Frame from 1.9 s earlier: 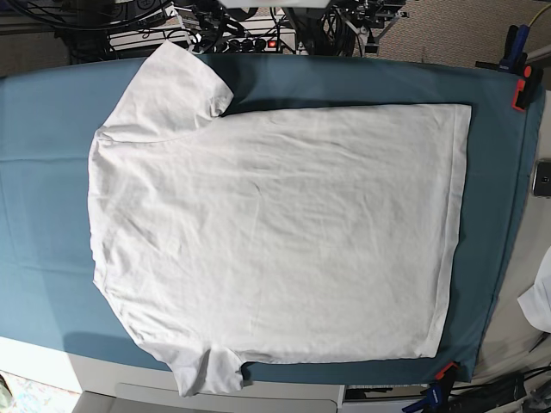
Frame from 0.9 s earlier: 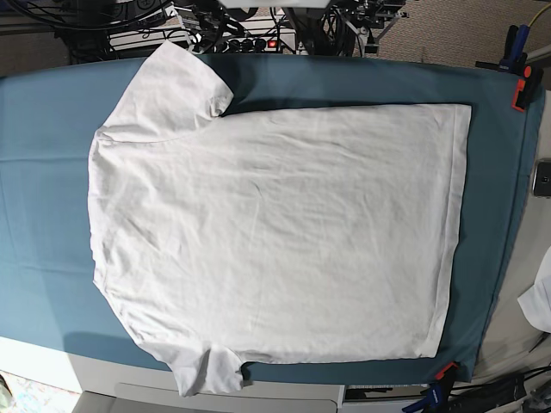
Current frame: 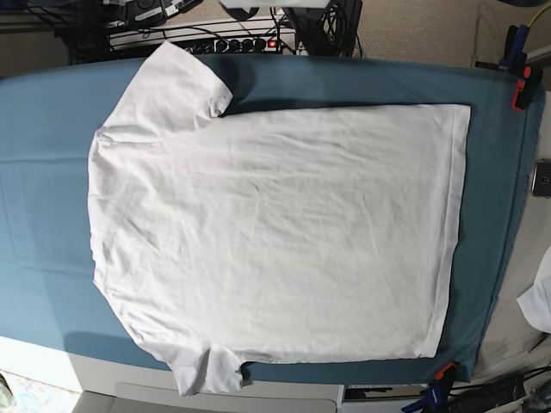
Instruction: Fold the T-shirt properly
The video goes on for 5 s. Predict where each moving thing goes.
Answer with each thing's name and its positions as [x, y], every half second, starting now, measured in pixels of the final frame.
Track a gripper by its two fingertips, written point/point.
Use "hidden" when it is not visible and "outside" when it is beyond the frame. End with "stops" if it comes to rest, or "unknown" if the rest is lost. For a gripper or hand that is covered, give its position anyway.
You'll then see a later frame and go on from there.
robot's left gripper: outside [408, 40]/[407, 39] [394, 35]/[387, 29] [400, 52]/[382, 37] [451, 99]/[430, 91] [503, 135]/[489, 137] [496, 121]/[486, 124] [505, 121]/[492, 121] [476, 124]/[462, 123] [463, 125]/[450, 124] [458, 121]/[456, 121]
robot's right gripper: outside [81, 78]/[80, 78] [111, 78]/[108, 69] [125, 96]/[121, 88] [169, 100]/[168, 100] [164, 100]/[164, 99] stops

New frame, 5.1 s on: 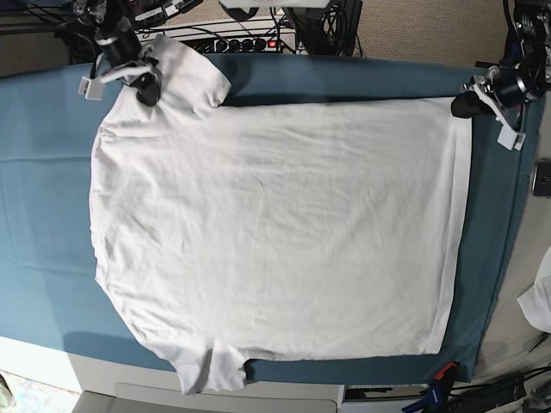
white T-shirt: [272, 221] [266, 200] [260, 178] [257, 174] [256, 185] [255, 197] [255, 201] stops
robot's left gripper: [460, 115]/[459, 115] [459, 71]/[457, 71] [454, 48]/[452, 48] [452, 75]/[450, 75] [437, 107]/[435, 106] [453, 132]/[451, 132] [455, 135]/[453, 134] [483, 136]/[459, 131] [480, 136]/[455, 131] [475, 130]/[450, 124] [481, 120]/[460, 118]
robot's right gripper: [161, 90]/[160, 89] [144, 16]/[143, 15] [131, 10]/[131, 10] [117, 70]/[117, 70] [146, 135]/[145, 134] [143, 142]/[142, 142] [142, 146]/[141, 146] [77, 153]/[61, 143] [79, 103]/[71, 91] [104, 103]/[103, 101] [104, 103]/[103, 101]

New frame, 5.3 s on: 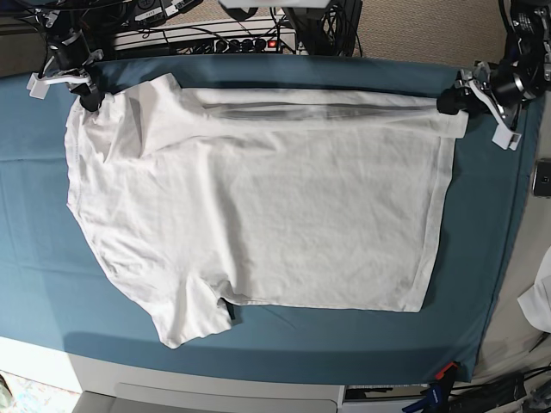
white T-shirt: [255, 201] [255, 201] [257, 182] [256, 175] stops
robot's left gripper: [462, 116]/[444, 113] [453, 114]/[451, 114] [467, 93]/[465, 93] [476, 90]/[464, 88] [481, 90]/[464, 86] [481, 99]/[463, 94] stops
robot's right gripper: [104, 104]/[103, 102] [105, 102]/[104, 100] [89, 78]/[87, 76] [78, 76]/[74, 72] [76, 84]/[66, 77] [42, 94]/[38, 93] [114, 75]/[102, 70] [133, 66]/[123, 62] [123, 123]/[122, 123] [158, 165]/[157, 164] [138, 161]/[134, 160]

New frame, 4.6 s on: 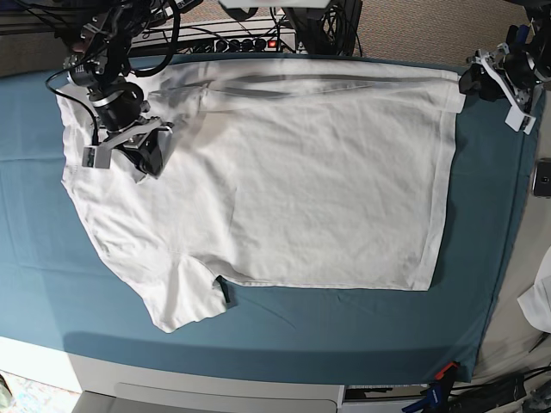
robot's left gripper: [482, 99]/[464, 94] [483, 99]/[464, 94] [485, 129]/[466, 122] [480, 246]/[461, 242] [460, 282]/[444, 288] [454, 263]/[438, 270] [426, 271]/[415, 275] [424, 269]/[423, 270] [423, 270]/[422, 271] [424, 270]/[423, 271] [415, 270]/[414, 271]
robot's right gripper: [164, 164]/[160, 164] [141, 161]/[130, 159] [95, 202]/[72, 194] [120, 255]/[102, 246] [108, 251]/[93, 239] [94, 241]/[79, 230] [96, 243]/[81, 232] [100, 237]/[85, 226] [114, 245]/[99, 235] [118, 247]/[108, 243] [123, 244]/[121, 244]

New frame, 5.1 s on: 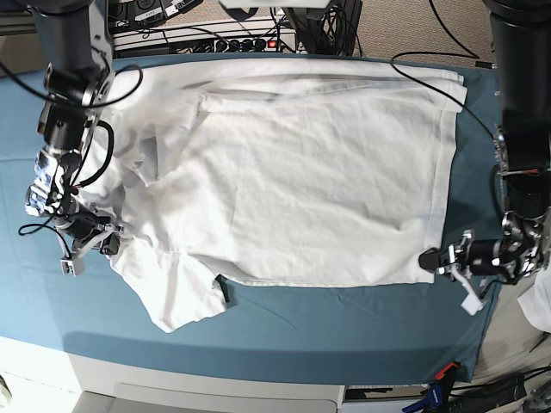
white T-shirt: [257, 176] [259, 163] [258, 145] [257, 139] [257, 135] [257, 131] [257, 126] stops
robot's left gripper: [422, 269]/[421, 269] [438, 228]/[438, 229] [441, 204]/[441, 204] [447, 204]/[446, 204] [447, 188]/[447, 188] [445, 180]/[445, 180] [451, 162]/[450, 161] [450, 161]/[449, 160] [459, 175]/[452, 170] [456, 182]/[449, 176] [456, 182]/[449, 176]
robot's right gripper: [120, 243]/[118, 243] [120, 215]/[118, 216] [91, 186]/[89, 186] [87, 173]/[85, 173] [94, 165]/[92, 164] [97, 159]/[95, 158] [86, 147]/[83, 147] [77, 129]/[75, 129] [75, 154]/[59, 153] [67, 182]/[51, 180] [131, 201]/[118, 198]

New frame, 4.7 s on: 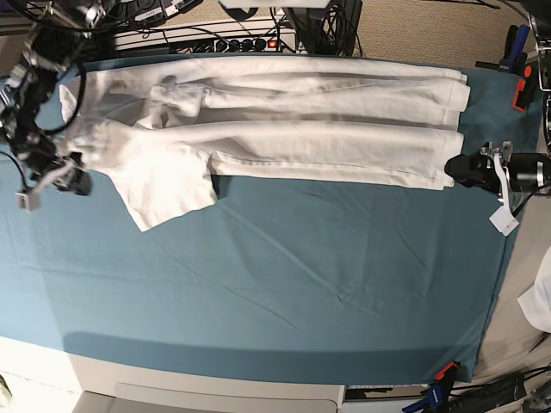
white T-shirt: [257, 123] [258, 123] [258, 122] [262, 119] [262, 119] [262, 119] [262, 119] [261, 118] [245, 118] [205, 118] [195, 118]
robot's left gripper: [456, 182]/[449, 176] [456, 182]/[449, 176] [456, 182]/[449, 176] [455, 182]/[448, 175] [449, 181]/[442, 175] [465, 154]/[457, 148] [450, 136]/[439, 131] [427, 133]/[425, 132] [391, 142]/[389, 138] [273, 113]/[272, 109] [231, 120]/[229, 116]
robot's right gripper: [93, 184]/[78, 182] [147, 200]/[135, 198] [169, 196]/[167, 196] [181, 111]/[179, 112] [212, 92]/[194, 106] [152, 132]/[128, 141] [92, 132]/[68, 133] [84, 131]/[60, 131] [87, 123]/[67, 117] stops

